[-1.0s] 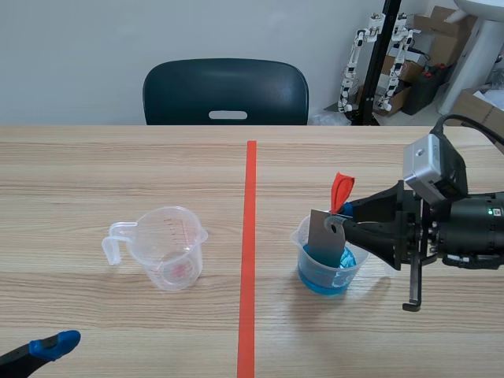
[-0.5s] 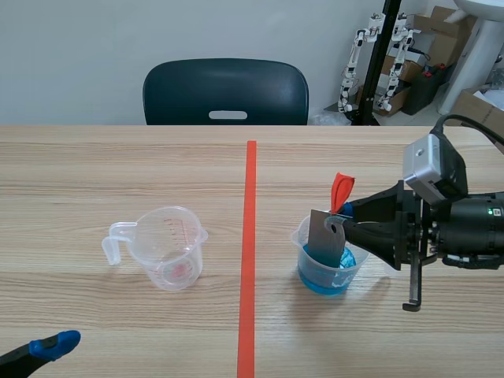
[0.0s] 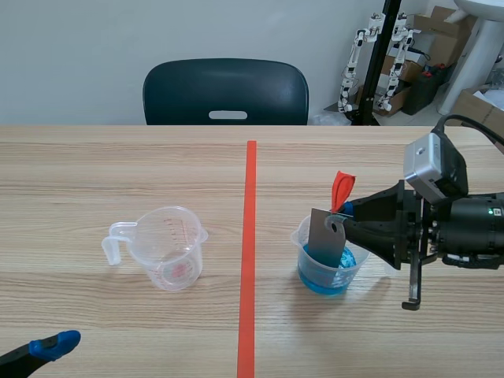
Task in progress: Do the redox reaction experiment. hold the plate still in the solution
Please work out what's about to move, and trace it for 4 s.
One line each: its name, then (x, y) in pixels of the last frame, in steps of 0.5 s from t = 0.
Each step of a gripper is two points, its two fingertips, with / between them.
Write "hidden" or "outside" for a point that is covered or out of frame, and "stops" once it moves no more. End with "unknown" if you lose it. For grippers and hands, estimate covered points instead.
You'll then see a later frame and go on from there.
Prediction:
grey metal plate with red loop: (326, 242) (328, 235) (329, 232) stops
robot's right gripper: (335, 214)/(335, 213) (337, 208)/(337, 207) (338, 205)/(339, 204) stops

